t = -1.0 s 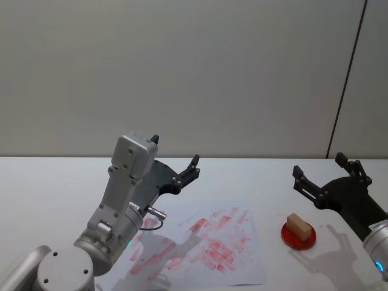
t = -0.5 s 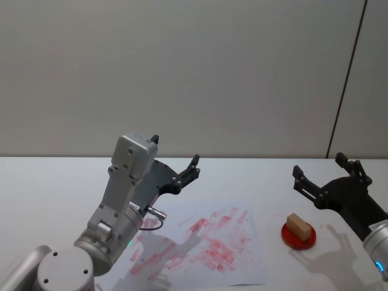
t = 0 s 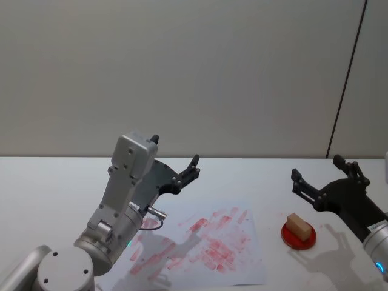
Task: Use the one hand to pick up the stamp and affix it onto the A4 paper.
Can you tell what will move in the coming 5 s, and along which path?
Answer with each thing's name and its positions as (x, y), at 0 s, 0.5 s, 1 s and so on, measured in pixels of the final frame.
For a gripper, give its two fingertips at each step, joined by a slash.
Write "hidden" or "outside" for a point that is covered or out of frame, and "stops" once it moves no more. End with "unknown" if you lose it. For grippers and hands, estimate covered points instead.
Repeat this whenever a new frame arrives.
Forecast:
wooden block stamp: (299, 227) (299, 227) (299, 227) (299, 227) (299, 227) (298, 224) (287, 215) (266, 210) (256, 216) (246, 222) (244, 221)
right gripper: (294, 172)/(336, 158) (291, 193)/(330, 174) (289, 215)/(324, 195) (285, 227)/(317, 207) (286, 230)/(309, 214) (293, 226)/(305, 217) (283, 218)/(293, 210) (263, 213)/(272, 205) (252, 219)/(262, 210) (242, 224)/(251, 216) (240, 223)/(250, 214)

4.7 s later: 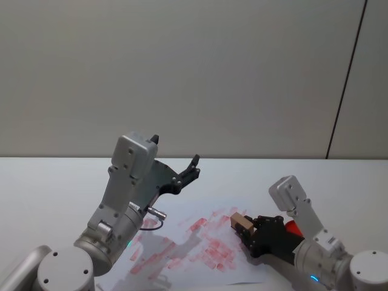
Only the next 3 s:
wooden block stamp: (242, 225) (246, 218) (263, 205) (282, 206) (292, 215) (297, 223) (298, 224)
right gripper: (238, 227)/(247, 218) (242, 220)/(251, 212) (259, 207)/(268, 199) (278, 208)/(288, 200) (287, 217)/(299, 208) (291, 225)/(306, 214) (285, 215)/(313, 200)

